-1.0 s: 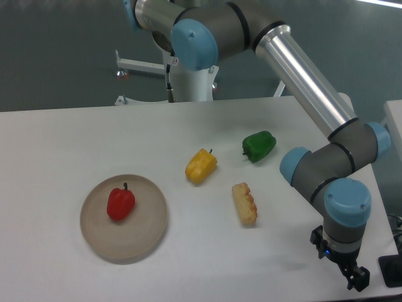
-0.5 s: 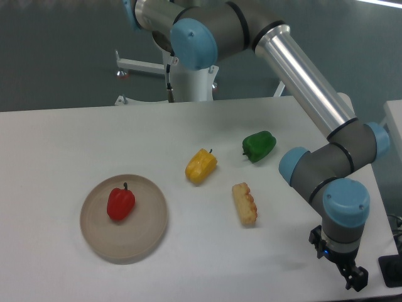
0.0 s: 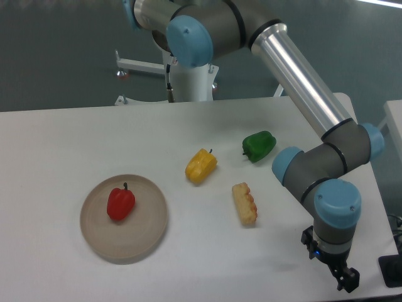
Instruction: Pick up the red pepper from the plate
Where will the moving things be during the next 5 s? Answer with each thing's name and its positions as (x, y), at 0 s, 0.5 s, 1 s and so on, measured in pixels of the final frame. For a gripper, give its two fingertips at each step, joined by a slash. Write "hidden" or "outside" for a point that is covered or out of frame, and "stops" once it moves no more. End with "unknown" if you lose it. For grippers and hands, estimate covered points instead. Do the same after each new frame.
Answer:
gripper: (342, 288)/(315, 258) (320, 272)/(293, 244) (289, 251)/(258, 228) (257, 234)/(223, 213) (216, 221)/(181, 206) (172, 206)/(138, 194) (143, 200)/(112, 187) (137, 200)/(107, 187) (137, 204)/(107, 190) stops

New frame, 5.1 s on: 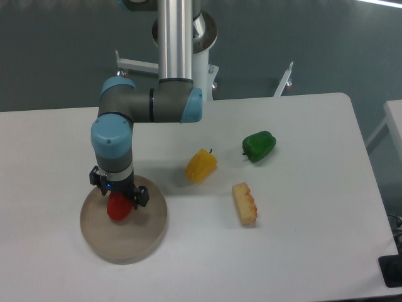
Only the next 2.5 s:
red bell pepper: (121, 204) (120, 204) (118, 204) (125, 205) (170, 202) (230, 196)
gripper: (136, 206)/(107, 193) (135, 207)/(107, 195) (129, 207)/(112, 199) (128, 208)/(112, 200) (183, 207)/(167, 197) (256, 200)/(241, 189)

